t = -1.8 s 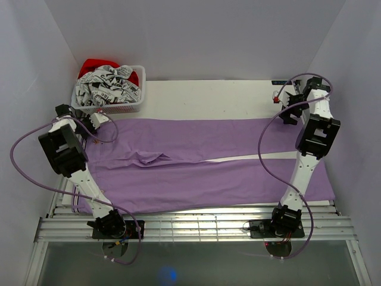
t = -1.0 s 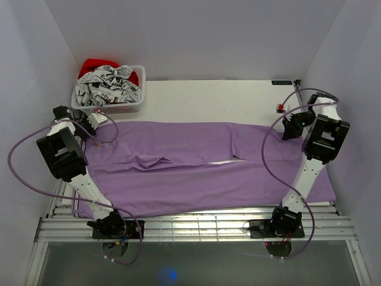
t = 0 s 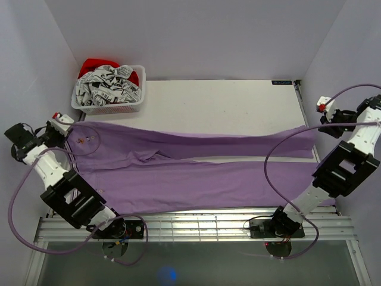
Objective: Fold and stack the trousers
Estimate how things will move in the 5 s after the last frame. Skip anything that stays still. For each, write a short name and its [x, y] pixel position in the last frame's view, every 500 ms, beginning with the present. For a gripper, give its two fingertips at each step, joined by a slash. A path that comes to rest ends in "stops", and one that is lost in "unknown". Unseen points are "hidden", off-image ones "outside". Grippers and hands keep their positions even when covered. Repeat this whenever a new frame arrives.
purple trousers: [191, 171] [197, 171] [198, 170] [196, 163] [196, 162] [196, 162] [196, 162] [197, 161] [199, 168] [193, 175] [185, 174]
robot's left gripper: [72, 128]/[72, 128] [91, 185]/[91, 185] [101, 183]/[101, 183] [96, 161]/[96, 161] [96, 161]/[96, 161] [96, 161]/[96, 161] [96, 161]/[96, 161] [95, 159]/[95, 159] [75, 150]/[75, 150] [70, 164]/[70, 164] [78, 175]/[78, 175]
robot's right gripper: [318, 130]/[318, 130] [313, 178]/[317, 171] [285, 168]/[287, 162] [293, 137]/[299, 122] [281, 128]/[287, 116] [277, 137]/[284, 127] [279, 135]/[279, 135] [298, 124]/[298, 124] [326, 149]/[326, 149] [316, 191]/[316, 191] [302, 207]/[302, 207]

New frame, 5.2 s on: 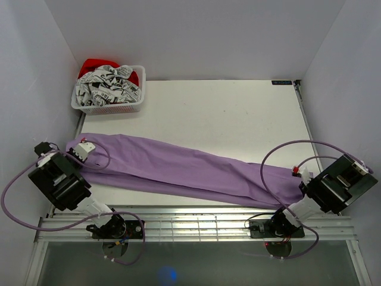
robot's left gripper: [81, 166]/[81, 166] [76, 165]/[83, 172] [71, 148]/[84, 164] [122, 152]/[131, 168] [125, 155]/[134, 170] [124, 155]/[133, 170] [124, 160]/[133, 174] stops
robot's right gripper: [304, 205]/[304, 205] [314, 174]/[316, 171] [327, 164]/[339, 148] [299, 165]/[310, 160] [302, 168]/[311, 163] [302, 173]/[303, 172] [311, 153]/[311, 153] [308, 166]/[322, 159] [305, 183]/[315, 183] [308, 184]/[314, 184] [315, 179]/[315, 179]

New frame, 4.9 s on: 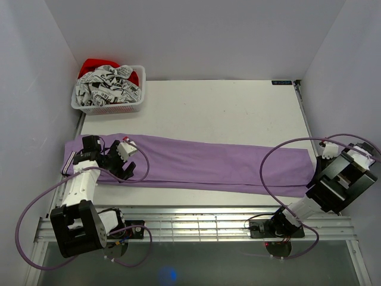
robot's left gripper: [124, 159]/[134, 174] [125, 159]/[134, 174] [123, 157]/[133, 171] [127, 165]/[129, 175] [126, 175]/[127, 185] [125, 169]/[126, 180] [127, 171]/[127, 180] [127, 175]/[128, 179] [126, 170]/[126, 170] [122, 164]/[122, 164] [113, 167]/[113, 167]
robot's right gripper: [313, 182]/[313, 182] [318, 179]/[318, 179] [314, 191]/[314, 191] [306, 200]/[306, 200] [309, 198]/[309, 198] [309, 197]/[309, 197] [309, 197]/[309, 197] [310, 197]/[310, 197] [312, 193]/[312, 193] [313, 191]/[313, 191] [310, 193]/[310, 193]

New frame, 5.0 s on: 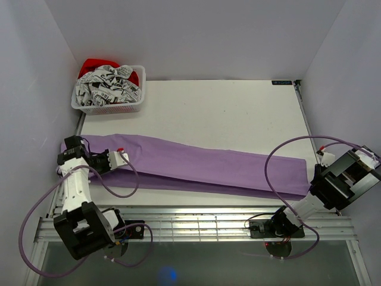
purple trousers: [180, 167] [179, 168] [180, 168] [197, 167] [201, 164] stops
robot's left gripper: [113, 167]/[113, 167] [116, 175]/[117, 187] [111, 146]/[120, 162] [99, 137]/[113, 143] [96, 150]/[111, 152] [111, 125]/[120, 130] [137, 135]/[141, 138] [142, 141]/[142, 141] [144, 167]/[144, 167] [140, 138]/[143, 143] [136, 164]/[138, 173]
robot's right gripper: [310, 193]/[310, 193] [306, 193]/[316, 195] [301, 180]/[312, 182] [308, 177]/[308, 177] [305, 154]/[324, 148] [244, 148]/[251, 142] [228, 161]/[232, 158] [228, 158]/[232, 156] [217, 137]/[223, 132] [191, 145]/[194, 141] [204, 169]/[206, 166]

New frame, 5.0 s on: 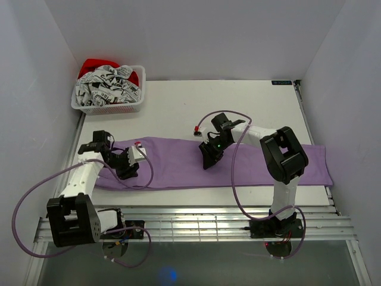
robot's left gripper: [136, 167]/[138, 175] [136, 178]/[137, 187] [139, 182]/[139, 182] [139, 189]/[139, 190] [141, 155]/[144, 167] [138, 135]/[144, 141] [146, 142]/[146, 142] [150, 165]/[150, 165] [147, 138]/[150, 145] [150, 144]/[150, 144] [154, 161]/[154, 161]
robot's right gripper: [204, 168]/[206, 166] [205, 165]/[207, 163] [206, 163]/[208, 161] [209, 162]/[211, 160] [201, 155]/[204, 152] [202, 159]/[204, 158] [202, 155]/[205, 151] [195, 136]/[198, 132] [192, 141]/[197, 135] [195, 143]/[202, 135] [194, 140]/[199, 136]

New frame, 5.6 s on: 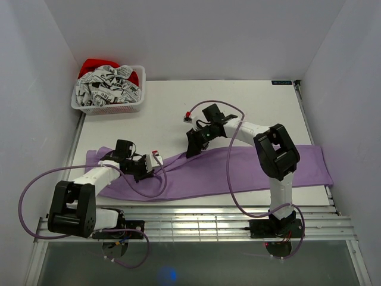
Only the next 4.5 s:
robot's left gripper: [152, 175]/[152, 175] [150, 158]/[153, 165] [154, 142]/[160, 150] [159, 155]/[167, 163] [157, 154]/[165, 162] [157, 150]/[166, 157] [162, 146]/[170, 154] [154, 154]/[162, 163] [146, 137]/[153, 148] [141, 108]/[148, 118]
robot's right gripper: [186, 157]/[189, 153] [189, 161]/[191, 159] [190, 161]/[190, 161] [190, 161]/[190, 161] [201, 161]/[204, 158] [215, 168]/[215, 168] stops

